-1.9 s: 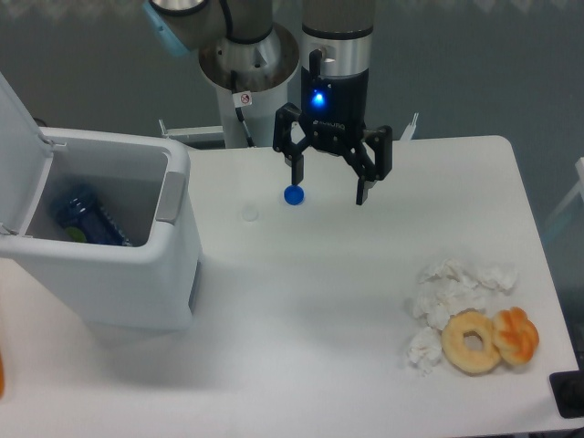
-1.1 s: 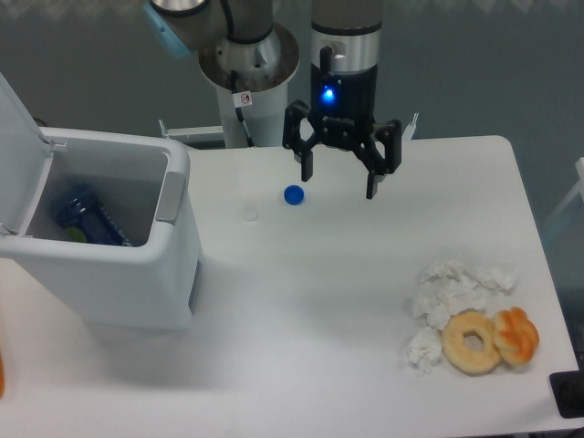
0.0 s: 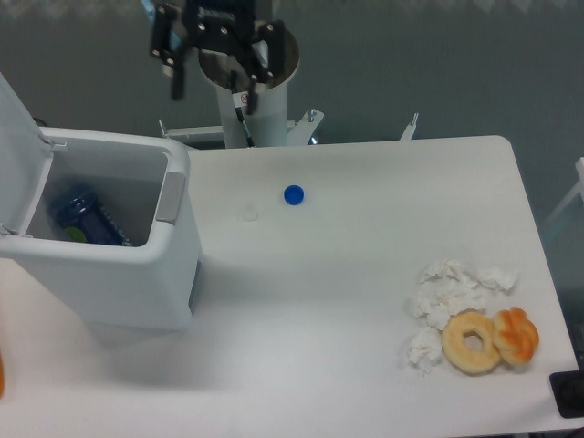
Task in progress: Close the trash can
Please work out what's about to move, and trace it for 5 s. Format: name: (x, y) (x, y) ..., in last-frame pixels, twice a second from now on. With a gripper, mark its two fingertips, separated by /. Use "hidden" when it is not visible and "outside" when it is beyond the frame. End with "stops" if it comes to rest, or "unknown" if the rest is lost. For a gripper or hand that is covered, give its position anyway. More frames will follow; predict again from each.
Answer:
white trash can lid: (13, 156) (13, 156) (13, 156) (13, 156) (13, 156) (13, 156) (13, 156) (13, 155) (16, 151) (25, 152) (41, 159)
gripper: (244, 110)/(176, 96) (135, 89)/(57, 53) (36, 54)/outside outside outside outside outside outside outside outside (5, 144)/outside

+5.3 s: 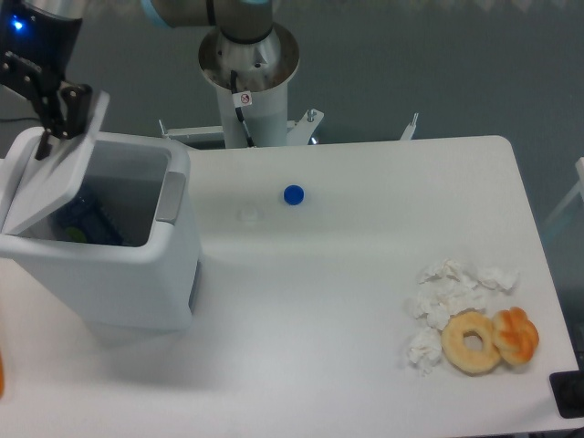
white trash can lid: (56, 168) (66, 176) (70, 180) (73, 181) (75, 182) (77, 184) (79, 186) (81, 188) stops
gripper: (38, 155)/outside (76, 169)/(9, 135) (93, 172)/(25, 141) (114, 175)/(44, 145) (122, 179)/(53, 150) (125, 184)/(57, 156) (131, 189)/(65, 161) (136, 192)/(71, 164) (144, 203)/(79, 176) stops

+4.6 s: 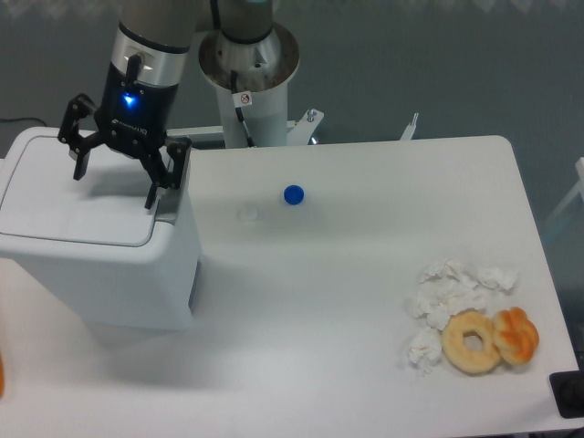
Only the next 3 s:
gripper: (146, 204)/(81, 177) (146, 204)/(82, 177) (145, 204)/(81, 178) (142, 203)/(78, 175) (188, 192)/(120, 167) (341, 173)/(274, 163) (426, 152)/(363, 148)

